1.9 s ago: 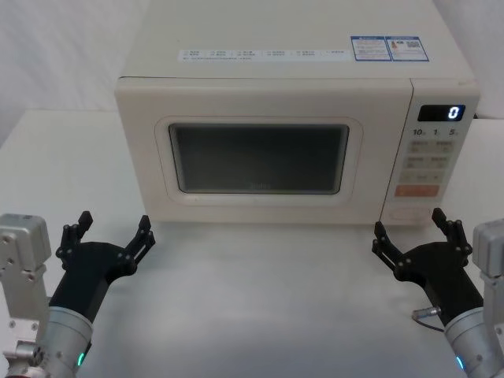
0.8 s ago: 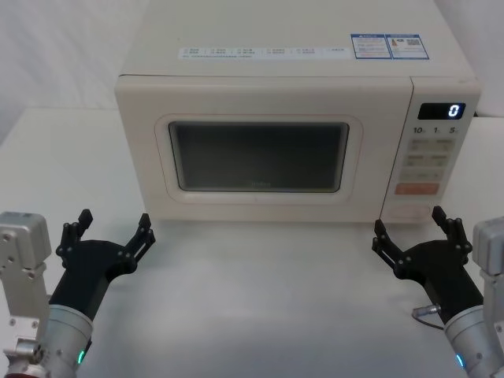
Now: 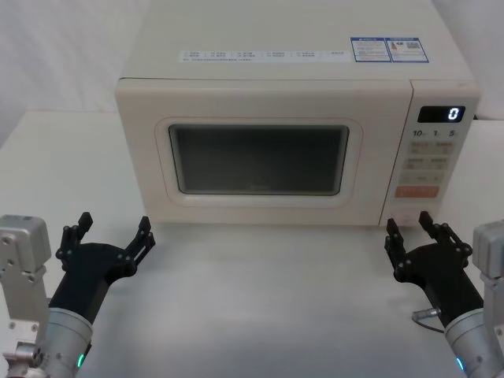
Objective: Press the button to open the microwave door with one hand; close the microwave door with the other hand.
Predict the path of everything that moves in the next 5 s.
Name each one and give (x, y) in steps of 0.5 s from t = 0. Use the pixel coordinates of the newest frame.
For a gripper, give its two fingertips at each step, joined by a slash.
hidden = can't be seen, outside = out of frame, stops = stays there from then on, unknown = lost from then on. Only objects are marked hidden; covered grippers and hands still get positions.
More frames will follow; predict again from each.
right gripper: (391, 220)/(424, 213) (406, 220)/(413, 219) (406, 220)/(413, 219) (406, 220)/(413, 218) (407, 218)/(413, 216) (409, 212)/(415, 211) (409, 218)/(415, 217) (406, 222)/(412, 221) (406, 215)/(412, 215) (405, 211)/(410, 211) (403, 211)/(409, 210)

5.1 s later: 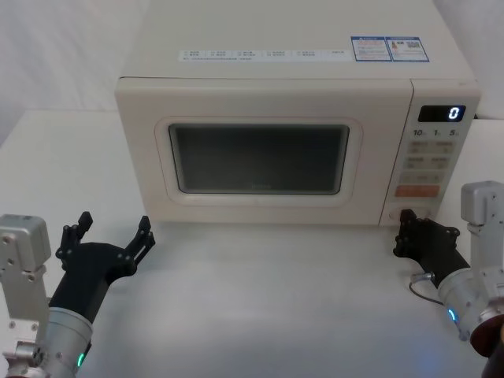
cream microwave door with window: (264, 149) (264, 149) (265, 166) (217, 197) (156, 232) (164, 232) stops
right gripper: (403, 211)/(409, 210) (402, 209)/(408, 209) (398, 205)/(404, 205) (397, 206)/(403, 205) (397, 207)/(403, 206) (399, 209)/(405, 208) (405, 211)/(411, 210) (414, 213)/(420, 212) (439, 193)/(445, 192) (475, 191)/(481, 190) (491, 190)/(502, 188)

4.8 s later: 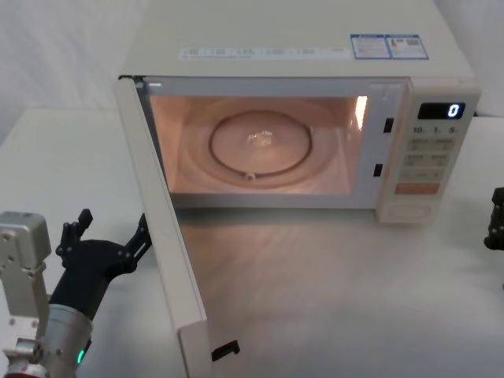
left gripper: (87, 211)/(144, 215) (87, 213)/(144, 217) (87, 214)/(144, 218) (88, 214)/(143, 218) (94, 214)/(137, 217) (105, 216)/(125, 217) (111, 217)/(117, 217) (111, 216)/(117, 216) (105, 215)/(111, 215) (88, 212)/(95, 213) (101, 175)/(109, 177)
right gripper: (497, 190)/(502, 189) (483, 191)/(502, 187) (471, 192)/(502, 186) (466, 193)/(502, 185) stops

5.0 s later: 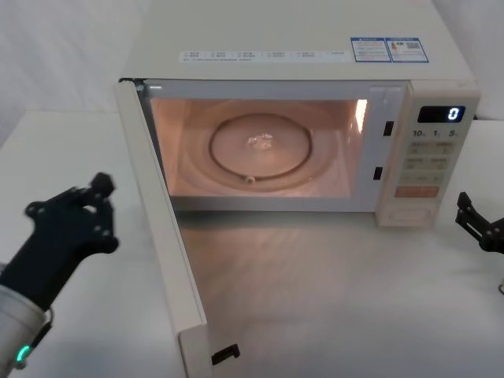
cream microwave door with window: (166, 232) (250, 209) (256, 189) (262, 169) (265, 157) (265, 157) (265, 155) (264, 153) (262, 151) stops
left gripper: (101, 175)/(109, 177) (208, 171)/(215, 175) (257, 161)/(263, 165) (305, 151)/(311, 155) (338, 139)/(343, 143) (345, 124)/(351, 128) (345, 117)/(351, 121) (344, 110)/(350, 114) (339, 102)/(345, 106) (347, 106)/(353, 110) (358, 112)/(364, 116)

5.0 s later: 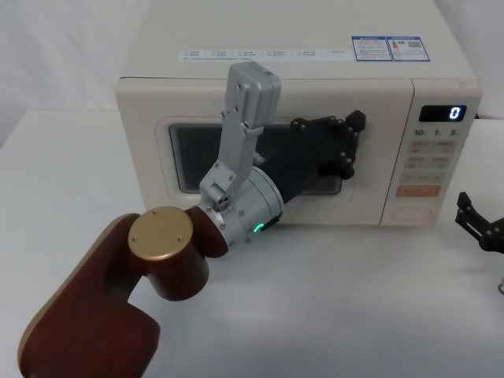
left gripper: (358, 112)/(364, 116) (333, 138)/(339, 142) (299, 161)/(305, 165) (209, 173)/(215, 175) (128, 193)/(134, 195) (91, 214)/(98, 215) (84, 222)/(91, 223) (90, 218)/(97, 218) (87, 216)/(103, 217) (78, 215)/(111, 217) (70, 215)/(120, 217)

